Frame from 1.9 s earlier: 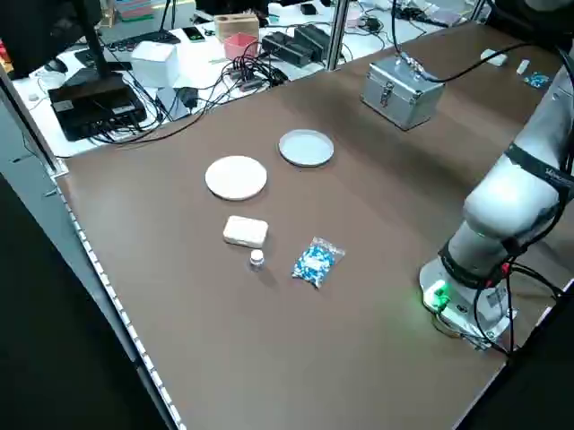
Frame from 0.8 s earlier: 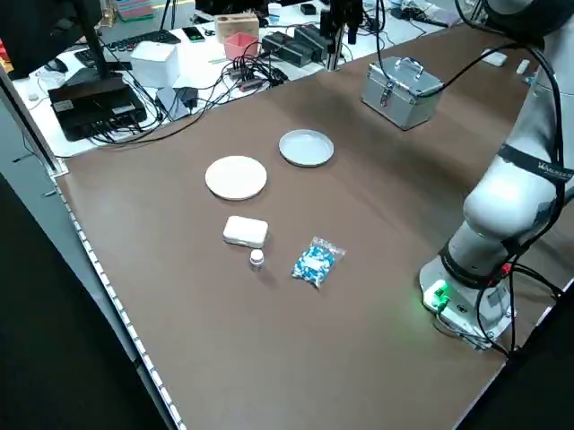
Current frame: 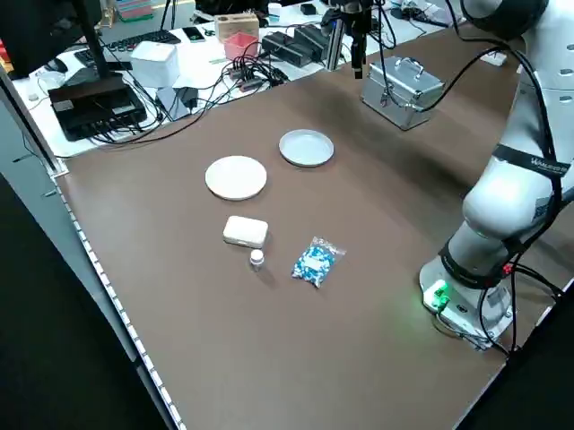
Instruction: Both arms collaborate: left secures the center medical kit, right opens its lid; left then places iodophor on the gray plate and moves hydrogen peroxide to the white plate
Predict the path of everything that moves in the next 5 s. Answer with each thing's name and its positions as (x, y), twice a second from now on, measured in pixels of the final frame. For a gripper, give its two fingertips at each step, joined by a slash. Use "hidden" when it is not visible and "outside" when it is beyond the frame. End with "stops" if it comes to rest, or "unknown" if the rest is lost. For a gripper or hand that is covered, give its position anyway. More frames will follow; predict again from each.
left gripper: (344, 64)/(359, 78) (353, 74)/(370, 87) (362, 84)/(380, 97) (368, 87)/(385, 98) (373, 90)/(391, 100) (378, 92)/(395, 101) (380, 94)/(391, 100) stops
right gripper: outside outside outside outside outside outside outside (410, 48)/(425, 53) (409, 53)/(424, 59) (409, 58)/(422, 64) (410, 62)/(421, 67)

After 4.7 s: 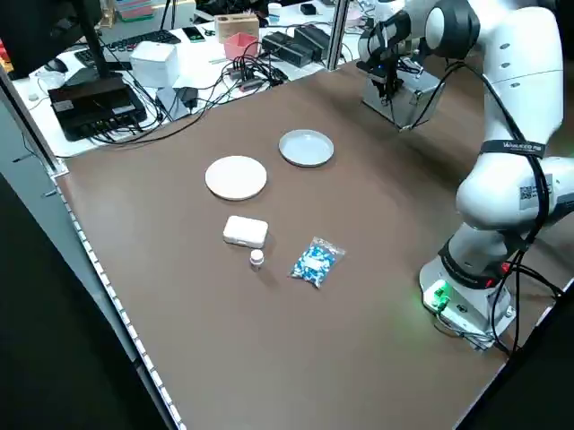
silver medical kit lid: (407, 74) (407, 74) (407, 74) (408, 73) (410, 69) (412, 66) (417, 62) (422, 58) (427, 55) stops
right gripper: (409, 60)/(422, 66) (410, 62)/(420, 68) (412, 65)/(419, 69) (413, 64)/(418, 68) (414, 59)/(419, 62) (415, 53)/(421, 57) (421, 50)/(427, 53) (428, 46)/(433, 50) (433, 44)/(439, 47) (436, 44)/(443, 47) (439, 43)/(447, 47)

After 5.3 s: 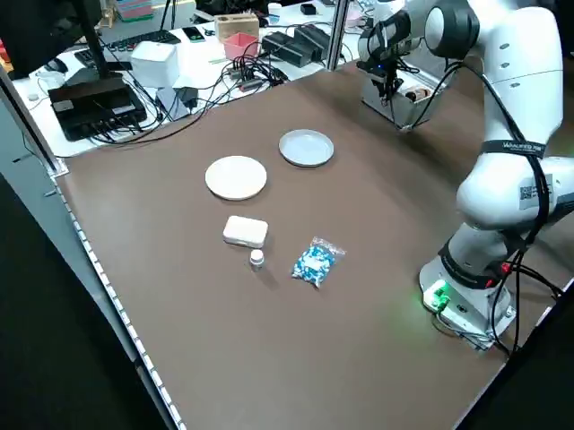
left gripper: (382, 96)/(387, 99) (379, 93)/(389, 99) (375, 91)/(391, 99) (382, 82)/(401, 89) (390, 72)/(412, 79) (398, 69)/(420, 75) (406, 72)/(426, 79) (414, 75)/(431, 83) (419, 78)/(434, 87) (421, 83)/(435, 90) (421, 86)/(435, 93)

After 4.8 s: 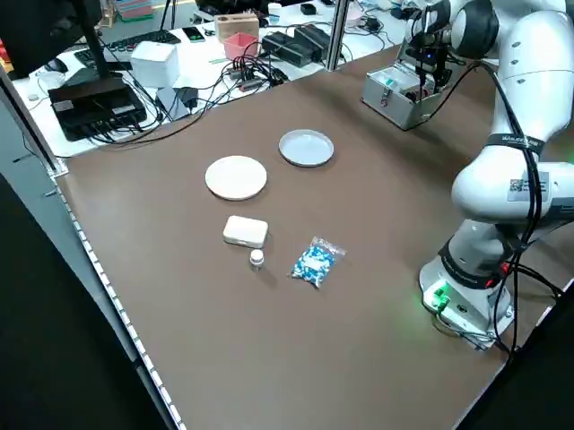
brown bottle with orange cap: (418, 94) (418, 94) (418, 94) (418, 94) (418, 94) (418, 94) (416, 92) (413, 71) (408, 62) (398, 63) (370, 51)
left gripper: (422, 85)/(436, 92) (420, 86)/(434, 94) (418, 88)/(431, 95) (417, 89)/(430, 96) (417, 90)/(428, 96) (416, 91)/(427, 97) (417, 91)/(425, 96) (414, 68)/(421, 73) (410, 59)/(417, 63) (400, 59)/(407, 64) (372, 46)/(380, 51)

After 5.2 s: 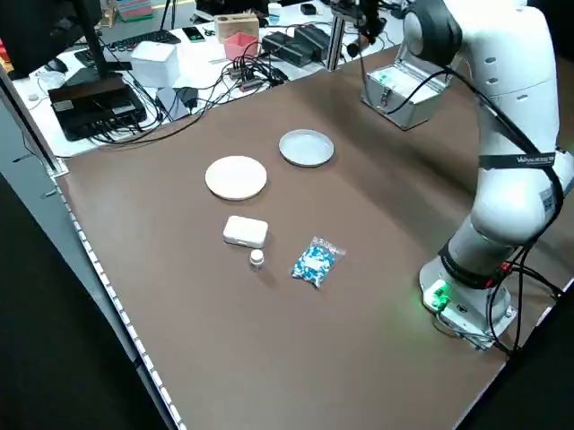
brown bottle with orange cap: (359, 46) (329, 49) (318, 55) (311, 62) (305, 68) hidden hidden hidden hidden hidden (308, 142)
left gripper: (361, 41)/(369, 46) (330, 44)/(338, 49) (318, 50)/(326, 54) (311, 56)/(320, 60) (303, 62)/(313, 66) (303, 88)/(313, 92) (303, 114)/(313, 118) (302, 137)/(313, 142) (299, 126)/(314, 130) (296, 114)/(314, 118) (306, 95)/(326, 100)

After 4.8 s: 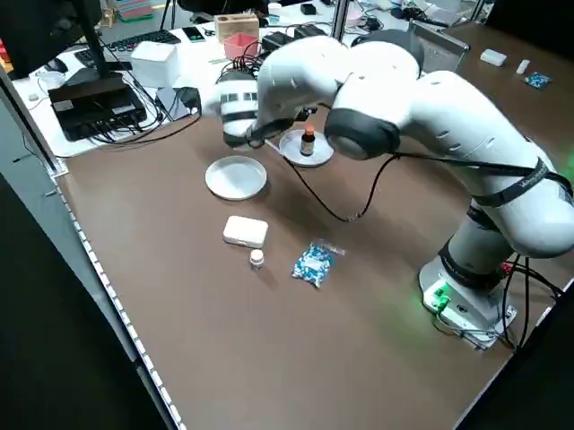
left gripper: (294, 107)/(315, 111) (323, 77)/(342, 83) (352, 46)/(370, 56) (366, 43)/(383, 54) (376, 47)/(393, 54) (380, 61)/(398, 57) (383, 70)/(401, 61) (385, 73)/(402, 66) (387, 78)/(400, 73) (389, 83)/(401, 78) (391, 87)/(402, 83)

